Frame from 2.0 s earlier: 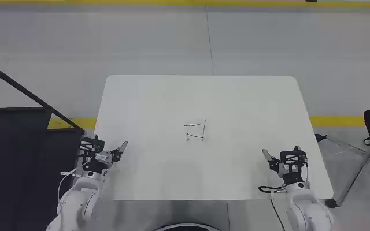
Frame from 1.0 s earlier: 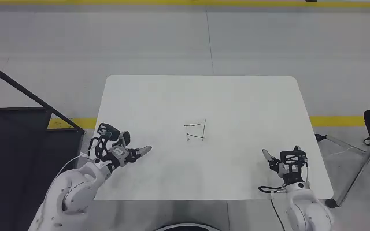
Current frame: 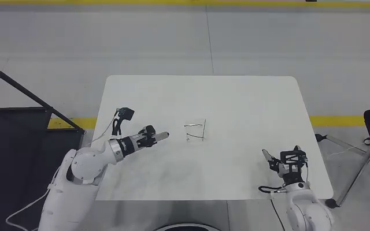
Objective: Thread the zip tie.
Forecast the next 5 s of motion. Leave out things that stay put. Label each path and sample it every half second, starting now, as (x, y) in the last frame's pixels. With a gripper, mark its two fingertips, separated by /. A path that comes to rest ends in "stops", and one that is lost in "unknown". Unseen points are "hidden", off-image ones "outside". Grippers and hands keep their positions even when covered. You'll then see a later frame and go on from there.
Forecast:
robot's left gripper: (153, 130)/(168, 134) (161, 131)/(177, 130) (164, 131)/(180, 121) (168, 132)/(185, 119) (174, 129)/(190, 119) (180, 125)/(190, 119) (182, 125)/(190, 120) (183, 126)/(189, 122) (185, 124)/(187, 123) (186, 121)/(186, 121) (181, 126)/(181, 126)
robot's right gripper: (261, 151)/(298, 147) (261, 151)/(298, 147) (261, 151)/(298, 147) (261, 151)/(298, 147) (261, 151)/(298, 147) (261, 151)/(298, 147) (261, 151)/(298, 147) (261, 151)/(298, 147) (261, 151)/(298, 147) (261, 151)/(298, 147) (248, 158)/(277, 150)

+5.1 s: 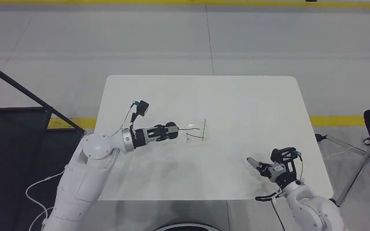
black zip tie: (188, 129) (191, 131) (193, 133) (196, 135) (200, 136) (204, 138) (206, 139) stops
robot's left gripper: (179, 128)/(179, 128) (175, 129)/(175, 129) (182, 132)/(182, 132) (188, 135)/(188, 135) (192, 138)/(192, 138) (195, 138)/(195, 138) stops
robot's right gripper: (246, 159)/(274, 151) (232, 161)/(259, 153) (220, 166)/(241, 152) (210, 163)/(220, 149) (211, 154)/(211, 149) (214, 139)/(206, 143) (212, 135)/(207, 138) (210, 134)/(208, 135) stops

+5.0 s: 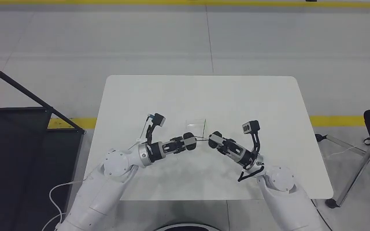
black zip tie: (207, 140) (207, 138) (211, 135) (214, 132) (216, 126) (214, 122) (211, 122) stops
robot's left gripper: (197, 138)/(197, 138) (196, 137)/(196, 137) (196, 137)/(196, 137) (189, 130)/(186, 133) (188, 129)/(186, 133) (198, 123)/(202, 136) (203, 119)/(207, 126) (204, 118)/(207, 123) (204, 117)/(207, 121) (205, 119)/(205, 119) (201, 118)/(201, 119)
robot's right gripper: (210, 135)/(210, 135) (212, 134)/(209, 136) (212, 134)/(212, 134) (220, 129)/(220, 129) (219, 128)/(219, 128) (218, 121)/(218, 121) (217, 121)/(217, 121) (215, 121)/(215, 121) (214, 121)/(214, 121) (214, 121)/(214, 121) (234, 124)/(219, 129)

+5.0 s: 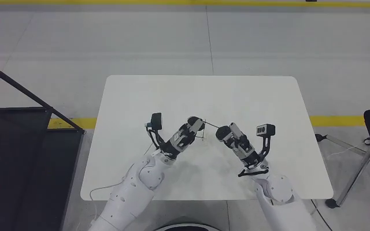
black zip tie: (210, 124) (207, 131) (209, 136) (209, 141) stops
robot's left gripper: (201, 118)/(201, 119) (200, 123)/(200, 124) (205, 132)/(205, 132) (206, 134)/(206, 134) (206, 135)/(206, 135) (206, 135)/(206, 135) (206, 134)/(206, 134) (206, 134)/(207, 134) stops
robot's right gripper: (234, 124)/(219, 129) (237, 133)/(222, 136) (227, 138)/(219, 139) (220, 143)/(215, 141) (212, 141)/(212, 141) stops

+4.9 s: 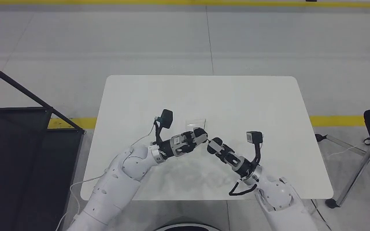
black zip tie: (208, 140) (208, 140) (208, 140) (197, 135) (187, 130) (179, 126) (172, 123) (166, 121) (162, 121) (158, 121) (155, 120)
robot's left gripper: (207, 132)/(208, 136) (208, 134)/(208, 135) (207, 133)/(207, 133) (194, 127)/(194, 127) (189, 127)/(189, 127) (169, 116)/(169, 116) (168, 117)/(169, 117) (163, 116)/(164, 116) (161, 115)/(161, 115) (156, 115)/(156, 115) (153, 116)/(153, 116)
robot's right gripper: (209, 141)/(209, 141) (208, 141)/(208, 141) (209, 140)/(209, 140) (219, 142)/(218, 139) (217, 139)/(220, 135) (192, 137)/(213, 129) (190, 137)/(213, 128) (179, 141)/(212, 125) (178, 141)/(210, 125) (181, 137)/(199, 124) (182, 134)/(194, 126)

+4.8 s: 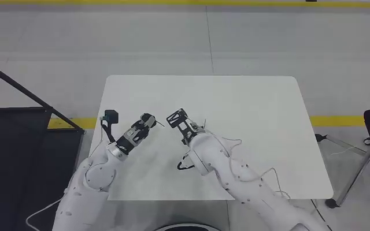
robot's right gripper: (182, 134)/(195, 126) (181, 135)/(192, 127) (183, 132)/(189, 128) (185, 129)/(187, 128) (185, 129)/(190, 125) (185, 131)/(193, 125) (188, 131)/(196, 125) (188, 137)/(196, 130) (184, 133)/(192, 126) (180, 130)/(188, 123) (183, 133)/(190, 126)

